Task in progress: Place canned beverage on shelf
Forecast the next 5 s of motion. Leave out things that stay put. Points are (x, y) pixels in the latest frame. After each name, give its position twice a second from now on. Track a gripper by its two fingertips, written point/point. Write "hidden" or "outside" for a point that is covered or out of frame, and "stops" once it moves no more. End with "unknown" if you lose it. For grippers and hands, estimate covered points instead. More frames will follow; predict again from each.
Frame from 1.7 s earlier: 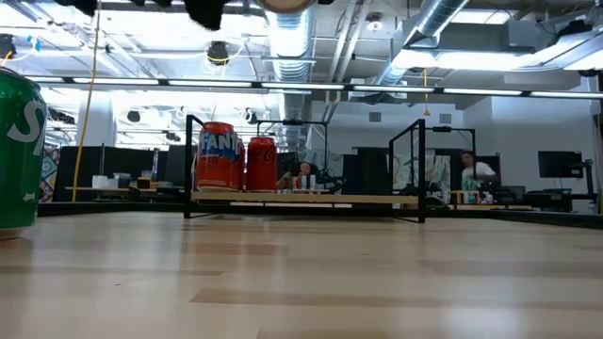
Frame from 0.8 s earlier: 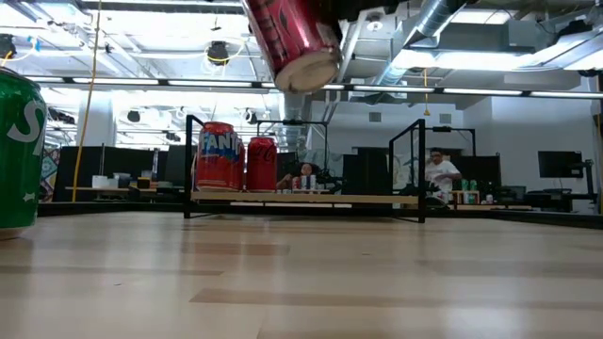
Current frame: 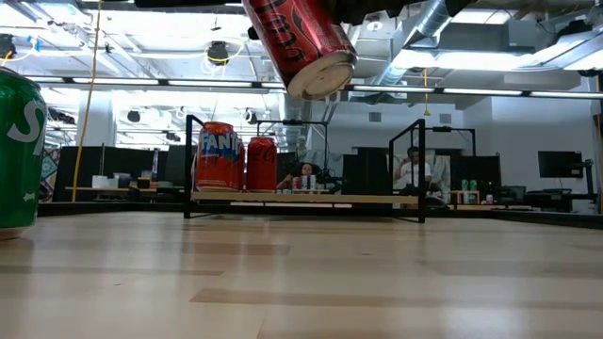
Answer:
red Coca-Cola can: (298, 39) (301, 43) (299, 42) (293, 36) (287, 30) hidden hidden hidden hidden hidden (316, 69)
robot's left gripper: outside/(230, 0) outside/(240, 0) (271, 11)/(254, 18) (269, 18)/(257, 16) (264, 13)/(241, 1) outside outside outside outside outside outside
robot's right gripper: outside/(251, 22) outside/(254, 29) (265, 48)/(286, 71) (305, 69)/(334, 79) outside/(241, 32) outside outside outside outside outside (275, 45)/(303, 55)

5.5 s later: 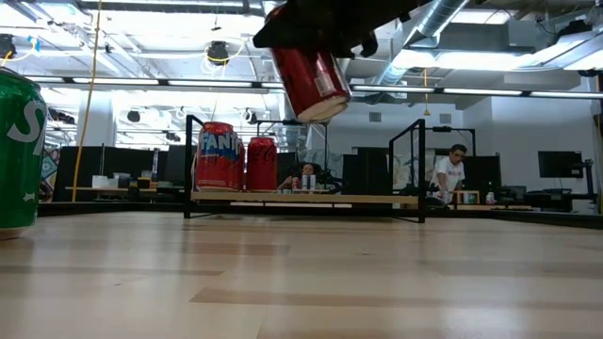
red Coca-Cola can: (305, 65) (301, 70) (304, 75) (307, 75) (297, 92) (247, 90) hidden hidden hidden hidden (263, 33)
robot's left gripper: outside outside (293, 38)/(279, 33) (293, 40)/(273, 31) (289, 44)/(271, 35) (258, 66)/(230, 60) outside outside outside outside outside
robot's right gripper: (262, 40)/(287, 51) (254, 46)/(276, 58) (256, 51)/(277, 61) (256, 51)/(276, 61) (249, 39)/(273, 55) (280, 90)/(297, 102) (279, 49)/(289, 84) (277, 44)/(287, 81) (275, 82)/(285, 109) (260, 103)/(278, 127) (255, 94)/(275, 122)

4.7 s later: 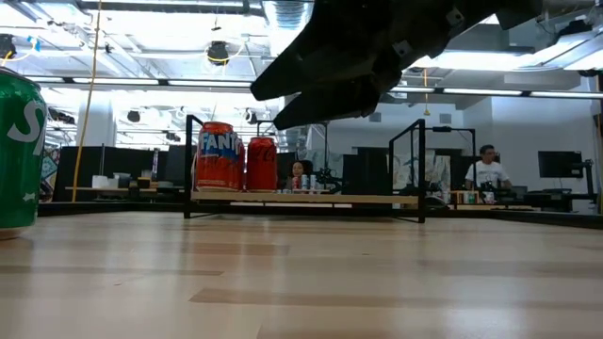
red Coca-Cola can: hidden (263, 33) (264, 85) (267, 129) (262, 154) (260, 157) stops
robot's left gripper: outside outside (253, 57)/(267, 51) (264, 104)/(280, 103) (260, 123)/(275, 121) (258, 124)/(274, 123) (256, 123)/(275, 123) (256, 90)/(273, 86) (218, 21)/(224, 1) outside outside
robot's right gripper: (258, 96)/(276, 123) (252, 94)/(275, 125) (243, 78)/(268, 116) (243, 78)/(268, 115) (246, 84)/(271, 119) (246, 84)/(271, 119) (247, 80)/(270, 121) (249, 93)/(274, 124) (248, 112)/(271, 125) (248, 106)/(266, 118) (298, 75)/(307, 98)

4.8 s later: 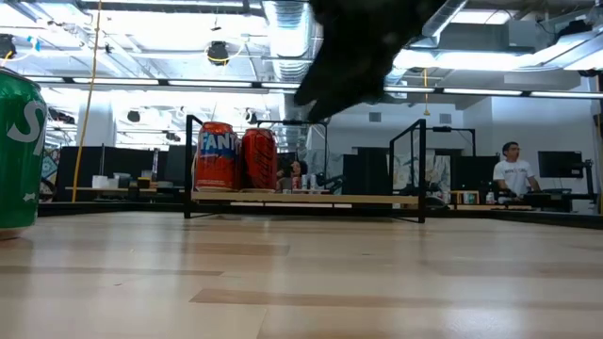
robot's left gripper: outside outside outside outside outside outside outside (26, 4)/outside outside outside outside
robot's right gripper: (294, 103)/(307, 118) (255, 39)/(269, 76) (240, 67)/(258, 99) (225, 49)/(246, 86) (227, 57)/(248, 91) (247, 58)/(263, 92) outside/(288, 35) (308, 20)/(317, 55) (569, 35)/(531, 78) outside outside

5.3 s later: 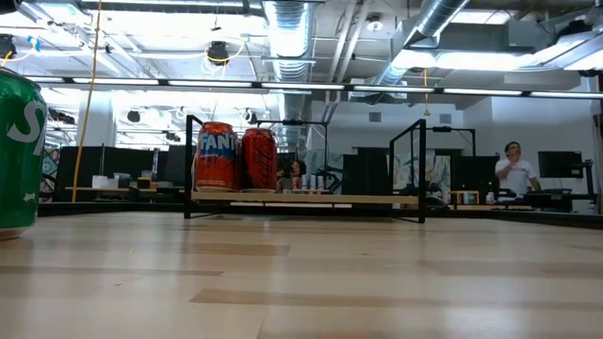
white and pink can: hidden hidden hidden hidden (556, 150) (380, 154) (334, 153) (350, 152) (361, 156) (362, 159) (360, 161)
robot's right gripper: outside outside outside outside (581, 86)/(510, 114) (379, 116)/(362, 127) (334, 135)/(330, 139) (348, 129)/(351, 134) (355, 138)/(366, 142) (349, 138)/(366, 143) (339, 132)/(358, 141)

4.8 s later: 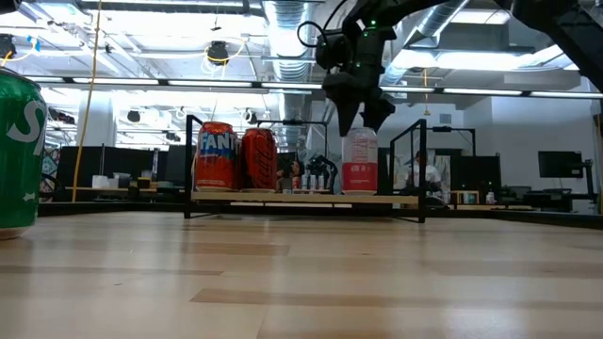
robot's right gripper: (344, 135)/(365, 143) (338, 107)/(349, 118) (355, 110)/(347, 111) (358, 116)/(351, 116) (355, 121)/(350, 122) (367, 137)/(360, 138) (351, 139)/(354, 139) (317, 132)/(337, 136) (364, 118)/(358, 122) (369, 126)/(361, 125) (360, 128)/(349, 129)

